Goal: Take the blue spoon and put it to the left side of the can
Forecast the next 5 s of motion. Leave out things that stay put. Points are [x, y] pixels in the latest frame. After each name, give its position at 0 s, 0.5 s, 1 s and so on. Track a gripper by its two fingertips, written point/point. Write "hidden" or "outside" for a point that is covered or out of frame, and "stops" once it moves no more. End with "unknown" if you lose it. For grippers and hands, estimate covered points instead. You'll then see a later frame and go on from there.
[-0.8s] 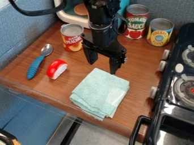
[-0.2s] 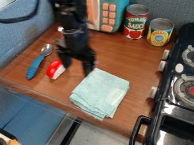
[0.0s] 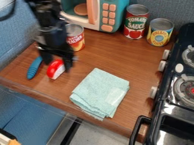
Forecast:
blue-handled spoon: [39, 61] [39, 61] [39, 61] [39, 61] [42, 62] [37, 57] [42, 45] [52, 37] [65, 42] [78, 49] [97, 49]
sliced peaches can: [73, 38] [73, 38] [73, 38] [73, 38] [73, 38] [73, 38] [73, 38] [73, 38] [83, 42] [95, 47] [115, 48]
red and white toy sushi: [57, 69] [57, 69] [57, 69] [57, 69] [57, 69] [57, 69] [57, 69] [57, 69] [58, 71] [59, 73] [59, 73]
black robot gripper: [47, 64]/[68, 71] [34, 61]/[53, 68] [26, 62]/[43, 68] [25, 68]/[41, 74] [31, 70]/[39, 74] [26, 63]/[34, 67] [30, 52]/[39, 55] [41, 44]/[50, 48] [55, 49]/[64, 53] [69, 57]/[78, 60] [89, 58]/[99, 61]

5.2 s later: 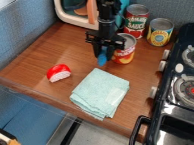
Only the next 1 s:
blue-handled spoon: [105, 48] [115, 47] [102, 43]
sliced peaches can: [124, 48] [136, 49] [136, 49]
black robot gripper: [98, 58]/[108, 61] [108, 56]/[118, 59] [95, 53]/[105, 56]

